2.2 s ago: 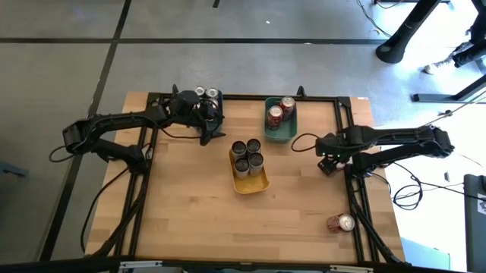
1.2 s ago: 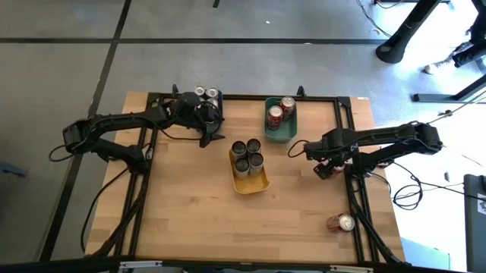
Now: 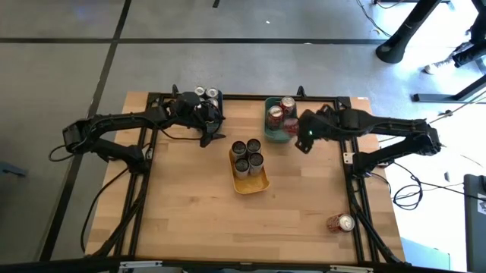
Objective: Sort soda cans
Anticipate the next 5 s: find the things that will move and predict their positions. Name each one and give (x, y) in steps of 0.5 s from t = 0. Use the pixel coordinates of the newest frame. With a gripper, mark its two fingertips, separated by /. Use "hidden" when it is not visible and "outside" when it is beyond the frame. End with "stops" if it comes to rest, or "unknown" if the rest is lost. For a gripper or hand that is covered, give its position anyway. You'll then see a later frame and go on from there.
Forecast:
robot's right gripper: (299, 133)/(308, 121) (293, 125)/(300, 113) (291, 126)/(298, 114) (288, 127)/(296, 114) (292, 126)/(300, 112) (304, 148)/(313, 132) (320, 180)/(328, 163) (337, 204)/(341, 184) (323, 229)/(326, 209) (325, 241)/(327, 221) (344, 235)/(347, 214)

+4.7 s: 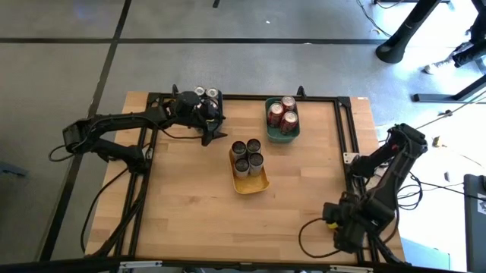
red soda can: hidden hidden hidden hidden hidden hidden (287, 139) (279, 124) (277, 124) (277, 126) (276, 128)
robot's right gripper: (336, 236)/(339, 216) (345, 231)/(348, 210) (342, 235)/(345, 215) (344, 233)/(346, 214) (338, 228)/(341, 213) (310, 191)/(315, 177) (290, 148)/(297, 135) (282, 130)/(289, 117) (281, 129)/(288, 117) (284, 132)/(290, 120) (282, 137)/(287, 125)

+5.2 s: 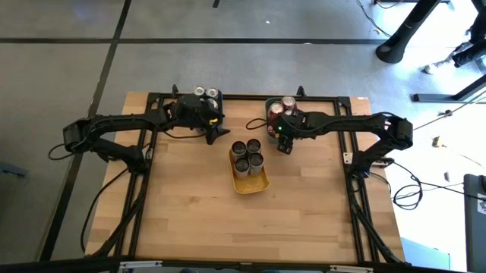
red soda can: (289, 121) (289, 121) (288, 122) (288, 122) (288, 122) (288, 122) (292, 123) (301, 121) (306, 114) hidden hidden
red soda can: (276, 128) (275, 128) (275, 128) (275, 128) (275, 128) (275, 128) (278, 129) (289, 127) hidden hidden hidden
red soda can: (275, 114) (275, 114) (275, 114) (275, 114) (275, 114) (275, 114) (278, 115) (288, 113) (292, 108) stops
red soda can: (287, 108) (287, 108) (287, 108) (287, 108) (287, 108) (288, 108) (290, 108) (301, 107) (304, 102) stops
green tray: (282, 120) (282, 120) (282, 120) (282, 120) (282, 120) (282, 120) (285, 121) (294, 119) (298, 114) stops
robot's left gripper: (226, 117)/(230, 131) (226, 116)/(230, 131) (226, 117)/(230, 131) (226, 117)/(230, 131) (225, 117)/(230, 131) (226, 118)/(230, 133) (226, 119)/(230, 134) (226, 119)/(230, 134) (226, 119)/(230, 134) (226, 119)/(230, 134) (227, 126)/(229, 142)
robot's right gripper: (282, 138)/(287, 126) (279, 139)/(285, 124) (284, 144)/(288, 129) (285, 142)/(288, 130) (288, 142)/(288, 136) (288, 140)/(288, 138) (294, 139)/(294, 139) (302, 137)/(302, 137) (306, 130)/(306, 130) (309, 130)/(309, 125) (301, 142)/(303, 133)

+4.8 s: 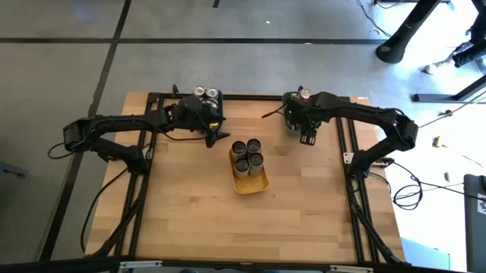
yellow tray: (248, 169) (248, 169) (248, 169) (248, 169) (248, 166) (248, 147) (246, 133) (244, 123) (241, 117) (240, 113) (239, 112)
silver can with black top: (239, 153) (239, 153) (239, 153) (239, 153) (240, 150) (240, 131) (239, 117) (237, 108) (234, 102) (233, 98) (232, 97)
silver can with black top: (254, 151) (254, 151) (254, 151) (254, 151) (254, 148) (254, 130) (251, 116) (249, 106) (247, 100) (246, 96) (245, 96)
silver can with black top: (242, 168) (242, 168) (242, 168) (242, 168) (242, 165) (242, 146) (241, 131) (239, 120) (235, 114) (233, 110) (233, 109)
silver can with black top: (256, 165) (256, 165) (256, 165) (256, 165) (256, 161) (255, 143) (254, 128) (252, 117) (248, 112) (246, 108) (246, 107)
robot's left gripper: (226, 119)/(230, 134) (223, 141)/(224, 158) (220, 163)/(222, 179) (225, 159)/(230, 174) (223, 147)/(232, 159) (223, 133)/(234, 143) (224, 138)/(234, 150) (216, 142)/(226, 155) stops
robot's right gripper: (307, 131)/(309, 123) (283, 162)/(283, 152) (278, 190)/(278, 184) (258, 204)/(258, 203) (248, 191)/(248, 191) (246, 170)/(246, 170) (247, 154)/(247, 153) (244, 141)/(244, 141) (238, 138)/(238, 138) (235, 130)/(235, 130) (237, 136)/(238, 136)

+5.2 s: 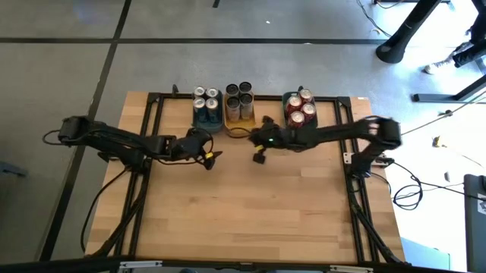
red soda can: (308, 114) (308, 114) (308, 114) (305, 114) (303, 114) (298, 114) (291, 114) (283, 114) (277, 113) stops
red soda can: (295, 121) (295, 121) (295, 121) (293, 121) (290, 120) (285, 120) (277, 120) (270, 120) (265, 120) stops
red soda can: (293, 108) (293, 108) (293, 108) (291, 108) (289, 107) (285, 106) (278, 106) (271, 106) (264, 106) stops
red soda can: (304, 102) (304, 102) (304, 102) (302, 102) (301, 102) (298, 102) (291, 102) (284, 101) (276, 100) stops
green tray: (300, 114) (300, 114) (300, 114) (298, 113) (295, 113) (291, 113) (284, 112) (277, 112) (270, 112) stops
robot's left gripper: (215, 140)/(223, 153) (194, 137)/(206, 148) (182, 139)/(195, 148) (182, 138)/(194, 148) (181, 137)/(194, 147) (181, 136)/(194, 147) (181, 136)/(194, 146) (181, 134)/(194, 145) (181, 134)/(194, 146) (182, 134)/(194, 146) (192, 134)/(201, 147)
robot's right gripper: (248, 138)/(248, 138) (305, 122)/(305, 122) (324, 122)/(324, 122) (323, 119)/(323, 119) (315, 120)/(316, 120) (306, 116)/(306, 116) (296, 115)/(296, 115) (291, 113)/(291, 113) (283, 112)/(284, 112) (283, 113)/(283, 113) (288, 119)/(288, 119)

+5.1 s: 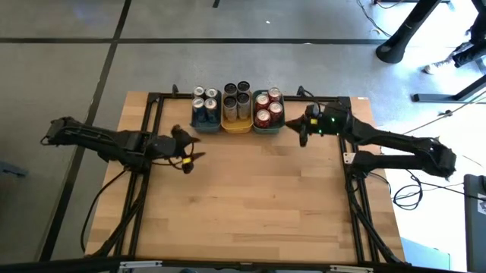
robot's left gripper: (199, 139)/(205, 151) (209, 157)/(209, 157) (197, 147)/(197, 147) (194, 153)/(194, 154) stops
robot's right gripper: (284, 123)/(284, 123) (282, 147)/(282, 147) (290, 150)/(290, 149) (292, 154)/(292, 153) (295, 152)/(295, 151) (294, 155)/(294, 155) (300, 154)/(300, 154) (305, 162)/(305, 162) stops

